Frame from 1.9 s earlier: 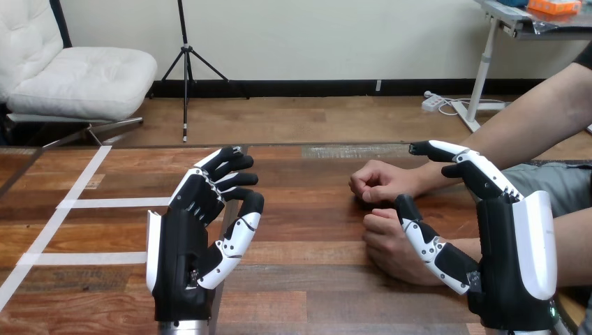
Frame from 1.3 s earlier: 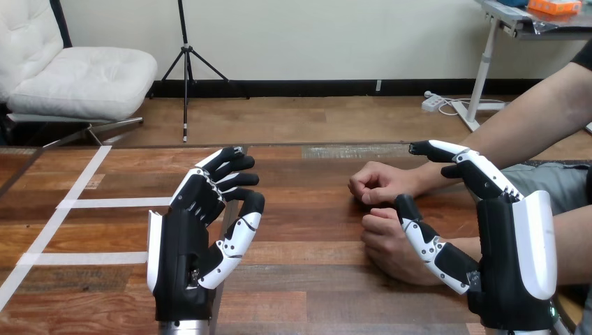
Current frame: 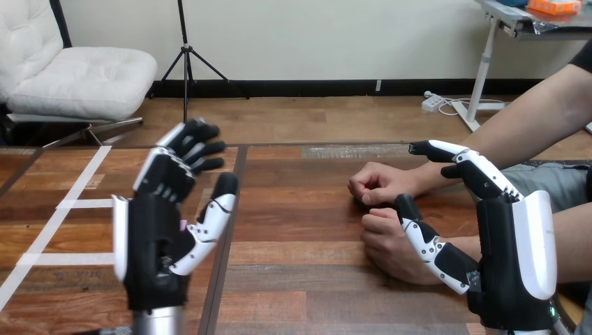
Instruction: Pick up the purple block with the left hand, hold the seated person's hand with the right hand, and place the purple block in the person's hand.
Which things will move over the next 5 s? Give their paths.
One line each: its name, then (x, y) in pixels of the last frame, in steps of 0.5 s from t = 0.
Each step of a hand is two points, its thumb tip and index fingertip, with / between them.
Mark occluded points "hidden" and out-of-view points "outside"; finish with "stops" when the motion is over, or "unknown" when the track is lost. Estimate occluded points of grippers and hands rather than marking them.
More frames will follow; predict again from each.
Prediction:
left robot hand: (228, 175)/(200, 122) (210, 175)/(173, 110) (205, 180)/(166, 112) (218, 202)/(189, 128) (210, 235)/(185, 141) (213, 257)/(198, 157) (216, 269)/(212, 167) (214, 268)/(219, 169) (210, 267)/(220, 176) (202, 272)/(216, 184) (196, 274)/(210, 188)
right robot hand: (401, 196)/(410, 148) (401, 196)/(410, 148) (400, 196)/(409, 148) (399, 196)/(408, 148) (399, 197)/(407, 149) (398, 198)/(405, 150) (397, 198)/(404, 151) (397, 199)/(404, 152) (396, 200)/(402, 155) stops

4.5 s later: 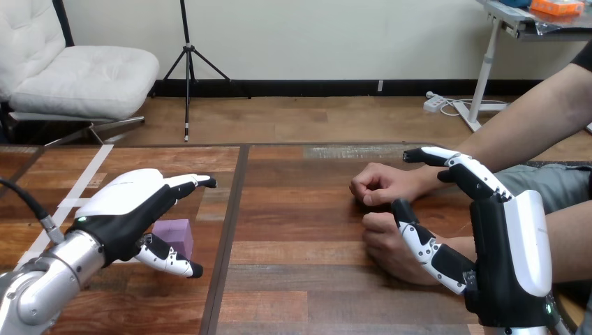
left robot hand: (202, 272)/(216, 184) (196, 274)/(210, 188) (194, 271)/(205, 185) (192, 269)/(199, 182) (192, 267)/(196, 185) (192, 267)/(193, 190) (192, 265)/(190, 195) (193, 267)/(190, 198) (196, 267)/(190, 201) (198, 269)/(189, 205) (199, 269)/(185, 203)

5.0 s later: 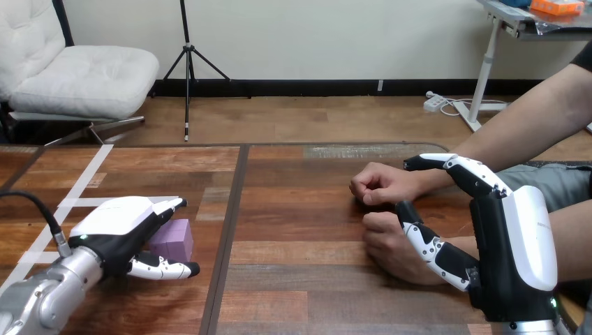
left robot hand: (199, 269)/(185, 203) (201, 269)/(187, 203) (204, 269)/(191, 205) (210, 267)/(199, 211) (213, 266)/(203, 219) (212, 265)/(203, 224) (209, 264)/(201, 228) (205, 265)/(198, 233) (204, 268)/(195, 238) (206, 267)/(195, 238) (213, 257)/(200, 228)

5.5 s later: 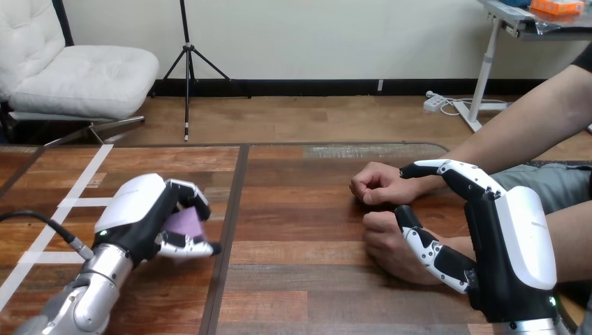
purple block: (184, 234) (196, 225) (207, 217) (219, 215) (228, 206) (233, 200) stops
left robot hand: (220, 248)/(205, 217) (230, 232)/(212, 202) (240, 216)/(218, 187) (248, 210)/(223, 183) (256, 202)/(229, 173) (261, 194)/(233, 167) (261, 193)/(233, 166) stops
right robot hand: (400, 207)/(400, 173) (400, 208)/(401, 171) (400, 208)/(402, 169) (404, 207)/(410, 164) (407, 221)/(416, 159) (421, 258)/(432, 169) (441, 285)/(444, 197) (455, 302)/(450, 215) (460, 302)/(450, 220) (465, 302)/(451, 224) (471, 304)/(454, 229)

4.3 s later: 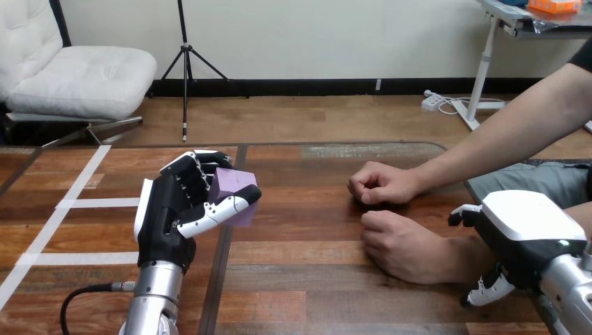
right robot hand: (462, 302)/(450, 222) (469, 304)/(453, 227) (475, 306)/(455, 231) (478, 309)/(456, 235) (479, 307)/(457, 237) (479, 299)/(459, 237) (479, 294)/(460, 237) (474, 292)/(458, 236) (469, 291)/(457, 236) (464, 290)/(456, 236) (463, 288)/(455, 236)

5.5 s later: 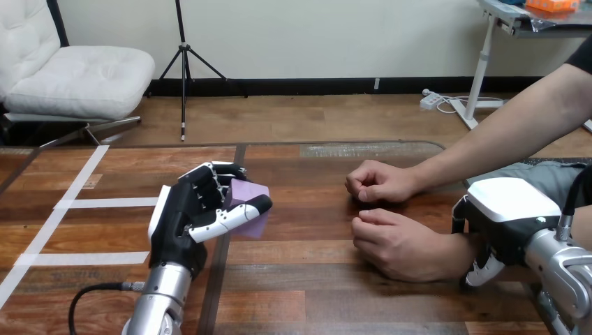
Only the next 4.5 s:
purple block: (247, 208) (254, 204) (261, 199) (263, 201) (267, 203) (276, 202) (292, 201) (307, 208) (315, 212) (317, 213)
left robot hand: (270, 201)/(246, 176) (277, 197)/(252, 171) (284, 192)/(258, 166) (286, 194)/(261, 168) (289, 195)/(266, 170) (298, 193)/(275, 168) (313, 193)/(292, 168) (329, 201)/(308, 176) (338, 206)/(317, 180) (341, 207)/(318, 180)
right robot hand: (462, 285)/(454, 235) (460, 278)/(453, 230) (456, 270)/(450, 222) (453, 265)/(447, 219) (452, 259)/(446, 213) (448, 252)/(442, 205) (441, 245)/(436, 196) (435, 240)/(430, 190) (431, 236)/(426, 186) (430, 235)/(425, 185)
human hand on the left: (360, 214)/(353, 225) (354, 210)/(338, 229) (351, 199)/(321, 244) (351, 195)/(316, 252) (349, 188)/(311, 248) (343, 179)/(304, 242) (335, 171)/(293, 239) (325, 163)/(282, 236) (311, 168)/(279, 236) (303, 173)/(280, 237)

